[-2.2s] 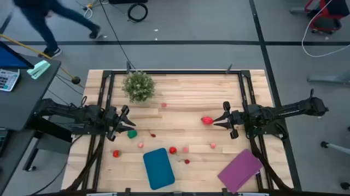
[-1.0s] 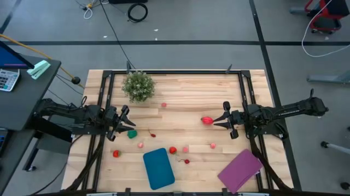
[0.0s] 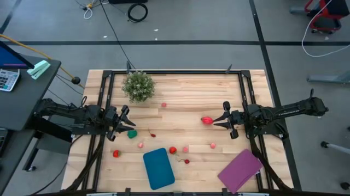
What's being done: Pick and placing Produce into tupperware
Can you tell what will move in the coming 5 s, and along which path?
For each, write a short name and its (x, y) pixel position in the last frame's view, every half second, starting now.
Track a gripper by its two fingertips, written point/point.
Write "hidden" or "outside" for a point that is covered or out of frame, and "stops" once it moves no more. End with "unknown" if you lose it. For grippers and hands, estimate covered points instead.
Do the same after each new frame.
robot's left gripper: (136, 126)/(134, 129) (136, 126)/(134, 129) (136, 126)/(134, 129) (136, 126)/(134, 129) (136, 126)/(134, 129) (136, 126)/(134, 129) (136, 126)/(134, 129) (136, 126)/(134, 129) (120, 96)/(120, 100) (141, 104)/(141, 108) (153, 111)/(153, 114)
robot's right gripper: (213, 124)/(213, 121) (213, 124)/(213, 121) (213, 124)/(213, 121) (213, 124)/(213, 121) (213, 123)/(213, 120) (213, 123)/(213, 120) (213, 123)/(213, 120) (216, 119)/(215, 116) (225, 111)/(224, 108) (214, 104)/(214, 101) (212, 101)/(212, 98)

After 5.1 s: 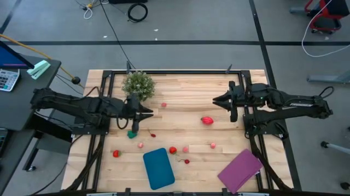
pink-red dragon fruit: (207, 120) (207, 120) (207, 120) (207, 121) (205, 119) (186, 131) (167, 149) (158, 156) (157, 157) stops
robot's left gripper: (154, 112)/(154, 115) (155, 107)/(156, 111) (155, 101)/(156, 105) (155, 102)/(156, 105) (155, 102)/(156, 105) (155, 102)/(156, 105) (155, 102)/(156, 105) (155, 102)/(156, 104) (155, 102)/(156, 104) (151, 106)/(152, 108) (134, 120)/(136, 126)
robot's right gripper: (212, 103)/(212, 100) (208, 111)/(209, 106) (208, 122)/(209, 114) (208, 127)/(208, 118) (205, 124)/(206, 118) (184, 136)/(182, 129) (164, 158)/(160, 150) (161, 166)/(156, 159) (161, 165)/(155, 157) (164, 152)/(158, 143) (191, 133)/(187, 125)

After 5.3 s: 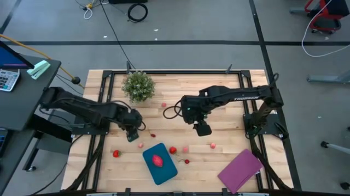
robot's left gripper: (132, 127)/(134, 134) (130, 131)/(132, 137) (129, 132)/(131, 137) (128, 132)/(131, 137) (123, 131)/(126, 139) (120, 133)/(124, 141) (124, 134)/(127, 141) (155, 134)/(157, 141) (157, 150)/(158, 158) (158, 149)/(159, 157) (160, 147)/(160, 156)

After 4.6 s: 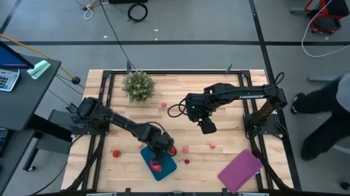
small pink berry: (164, 105) (164, 105) (164, 105) (164, 105) (164, 105) hidden hidden hidden (162, 137) hidden (160, 144)
robot's left gripper: (159, 148)/(161, 157) (160, 147)/(161, 156) (148, 141)/(151, 151) (141, 121)/(142, 131) (132, 104)/(137, 113) (130, 102)/(134, 110) (131, 102)/(135, 111) (131, 102)/(135, 110) (132, 100)/(136, 108) (134, 100)/(138, 107) (136, 98)/(139, 106)
robot's right gripper: (199, 125)/(196, 117) (199, 125)/(196, 117) (195, 125)/(192, 117) (184, 123)/(184, 116) (171, 115)/(171, 108) (162, 107)/(163, 101) (163, 108)/(164, 102) (165, 116)/(165, 115) (162, 144)/(161, 142) (162, 151)/(160, 148) (160, 151)/(158, 142)

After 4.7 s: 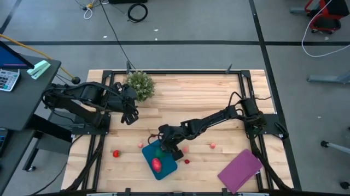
red strawberry: (116, 154) (116, 154) (116, 156) (116, 158) hidden hidden hidden hidden hidden (153, 157) hidden
robot's left gripper: (134, 100)/(138, 107) (134, 103)/(137, 109) (127, 139)/(129, 145) (122, 147)/(124, 152) (121, 147)/(123, 153) (121, 146)/(123, 151) (120, 147)/(122, 153) (120, 147)/(121, 152) (127, 149)/(128, 150) (152, 154)/(152, 154) (156, 153)/(156, 154)
robot's right gripper: (162, 152)/(160, 146) (160, 150)/(158, 142) (175, 158)/(172, 150) (181, 164)/(177, 156) (181, 163)/(178, 155) (181, 163)/(178, 155) (181, 163)/(178, 156) (181, 163)/(178, 156) (180, 162)/(178, 155) (190, 160)/(189, 153) (195, 169)/(194, 161)

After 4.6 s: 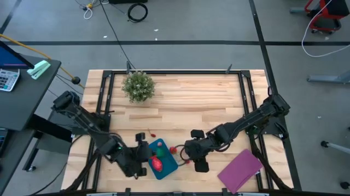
robot's left gripper: (156, 153)/(156, 153) (156, 153)/(156, 153) (157, 151)/(157, 156) (158, 151)/(158, 156) (157, 150)/(157, 153) (157, 150)/(157, 152) (157, 150)/(157, 152) (157, 151)/(157, 152) (158, 142)/(158, 143) (154, 128)/(154, 129) (152, 127)/(152, 128)
robot's right gripper: (190, 160)/(190, 153) (196, 170)/(194, 162) (193, 172)/(192, 164) (197, 161)/(197, 153) (214, 145)/(217, 140) (208, 148)/(212, 143) (212, 152)/(215, 147) (200, 153)/(201, 152) (171, 156)/(171, 154) (160, 166)/(160, 164) (165, 161)/(165, 154)

